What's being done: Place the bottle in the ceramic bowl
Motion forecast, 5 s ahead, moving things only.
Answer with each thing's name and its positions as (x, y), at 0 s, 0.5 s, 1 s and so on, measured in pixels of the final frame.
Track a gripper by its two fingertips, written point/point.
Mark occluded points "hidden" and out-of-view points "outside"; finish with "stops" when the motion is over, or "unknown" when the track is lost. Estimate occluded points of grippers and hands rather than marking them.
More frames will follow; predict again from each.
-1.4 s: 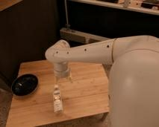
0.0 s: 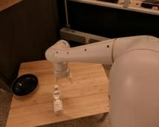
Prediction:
clear plastic bottle with white label: (58, 100) (58, 100) (58, 100) (58, 100) (58, 100) (58, 100) (58, 100) (58, 100) (58, 100) (56, 101) (52, 98)
robot's right gripper: (56, 82)/(72, 81) (56, 82)/(72, 81) (56, 83)/(72, 82) (53, 87)/(69, 86) (50, 92)/(66, 91) (49, 96)/(65, 93) (50, 96)/(65, 94) (50, 98)/(65, 95) (49, 101)/(63, 99) (52, 103)/(58, 102) (52, 102)/(54, 102)

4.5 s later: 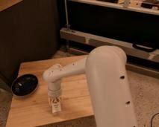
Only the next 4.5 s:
clear plastic bottle with white label: (56, 101) (52, 98) (45, 91) (37, 89) (28, 87) (28, 81) (28, 80) (29, 80) (28, 81) (23, 84)
robot's right gripper: (52, 103)/(58, 102) (52, 102)/(54, 102) (45, 93)/(46, 93) (36, 91)/(38, 90) (27, 89)/(28, 88) (27, 83)/(28, 83) (24, 82)/(30, 81) (21, 81)/(36, 80) (20, 80)/(38, 80) (20, 80)/(38, 80)

